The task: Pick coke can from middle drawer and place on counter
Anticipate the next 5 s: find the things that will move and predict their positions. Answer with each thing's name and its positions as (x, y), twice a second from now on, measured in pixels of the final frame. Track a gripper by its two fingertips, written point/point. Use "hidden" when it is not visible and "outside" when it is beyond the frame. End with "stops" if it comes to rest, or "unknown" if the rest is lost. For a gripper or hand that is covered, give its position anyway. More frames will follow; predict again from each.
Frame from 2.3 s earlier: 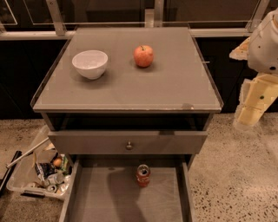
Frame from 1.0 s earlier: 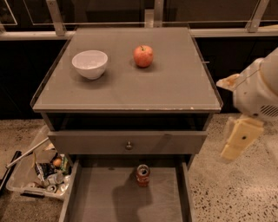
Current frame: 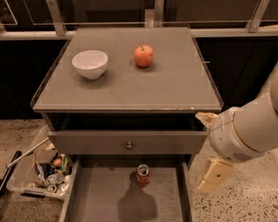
robot gripper: (196, 115)/(201, 192) (183, 130)/(180, 206) (172, 147)/(165, 219) (169, 151)/(160, 219) (167, 154)/(156, 219) (164, 156)/(149, 212) (160, 158)/(144, 209) (155, 159)/(140, 207) (152, 158)/(139, 205) (153, 158)/(141, 202) (151, 157)/(139, 200)

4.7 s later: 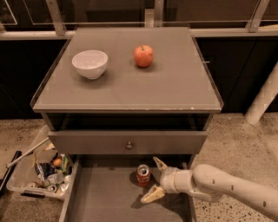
red coke can: (143, 176) (143, 176) (143, 176) (143, 176) (141, 178) (141, 178) (142, 179) (146, 182) (149, 172) (150, 154) (152, 137)
robot gripper: (153, 157)/(142, 201) (151, 157)/(138, 199) (148, 157)/(135, 197) (145, 159)/(134, 194) (139, 166)/(133, 184) (139, 166)/(133, 183) (139, 166)/(134, 184) (144, 170)/(138, 189) (146, 159)/(140, 179) (147, 141)/(141, 162) (149, 123)/(142, 145)

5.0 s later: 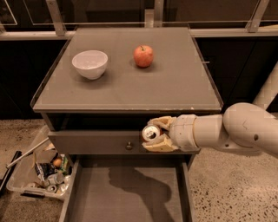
red coke can: (152, 137) (152, 137) (152, 127) (153, 110) (155, 82) (163, 70) (166, 69) (167, 71) stops
robot gripper: (149, 123)/(142, 145) (148, 122)/(142, 145) (147, 111)/(142, 137) (147, 91)/(142, 118) (149, 62)/(143, 89) (158, 50)/(152, 72) (163, 50)/(156, 67) (165, 53)/(157, 68) (166, 54)/(158, 67) (166, 55)/(158, 67) (168, 56)/(158, 70)

